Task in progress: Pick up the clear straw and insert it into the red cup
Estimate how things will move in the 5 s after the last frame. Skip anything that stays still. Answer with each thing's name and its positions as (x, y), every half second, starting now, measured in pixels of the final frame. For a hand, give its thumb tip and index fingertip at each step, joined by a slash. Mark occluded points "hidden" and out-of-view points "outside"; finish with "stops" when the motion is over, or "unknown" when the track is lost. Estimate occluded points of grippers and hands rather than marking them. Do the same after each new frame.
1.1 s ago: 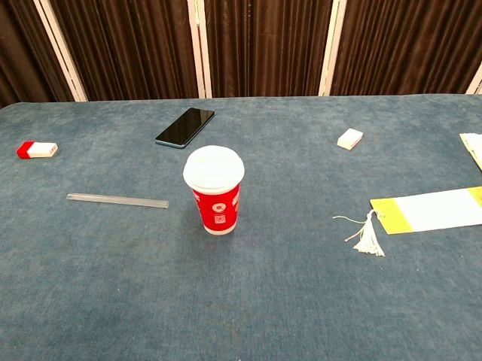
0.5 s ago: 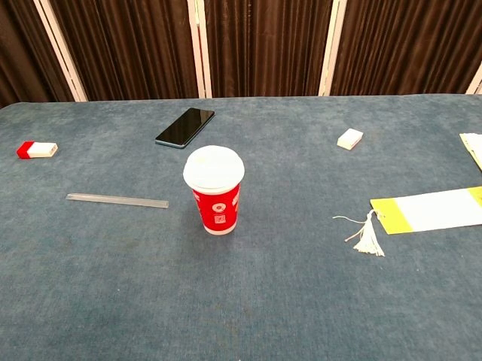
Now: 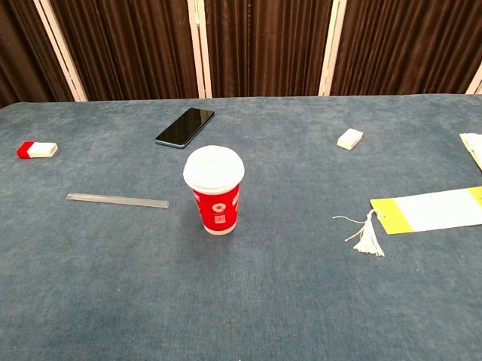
clear plastic straw: (117, 201) (117, 201) (117, 201) (117, 201) (117, 201) (118, 201) (122, 188) (127, 134) (162, 87) (209, 58) (220, 74)
five-fingered robot hand: outside outside (38, 174)/(50, 155) (96, 192)/(105, 177) (116, 203)/(124, 190) (125, 207)/(131, 199) (130, 194)/(136, 187) (132, 137)/(138, 129) (167, 84)/(173, 75) (215, 49)/(222, 39) (225, 73)/(231, 63)

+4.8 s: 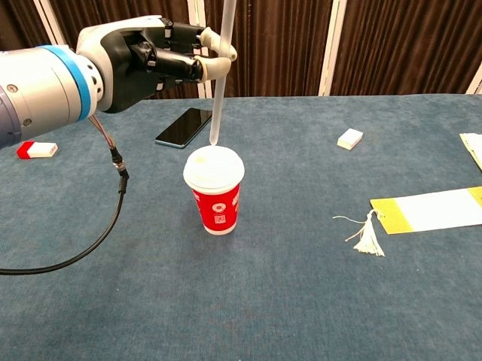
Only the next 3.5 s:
clear plastic straw: (222, 69) (216, 82) (207, 92) (203, 104) (196, 143) (201, 164) (202, 168) (202, 168)
five-fingered robot hand: (228, 65)/(234, 56) (221, 84)/(227, 75) (212, 94)/(218, 85) (209, 105)/(214, 95) (207, 111)/(217, 89) (193, 106)/(203, 77) (72, 120)/(96, 66) outside

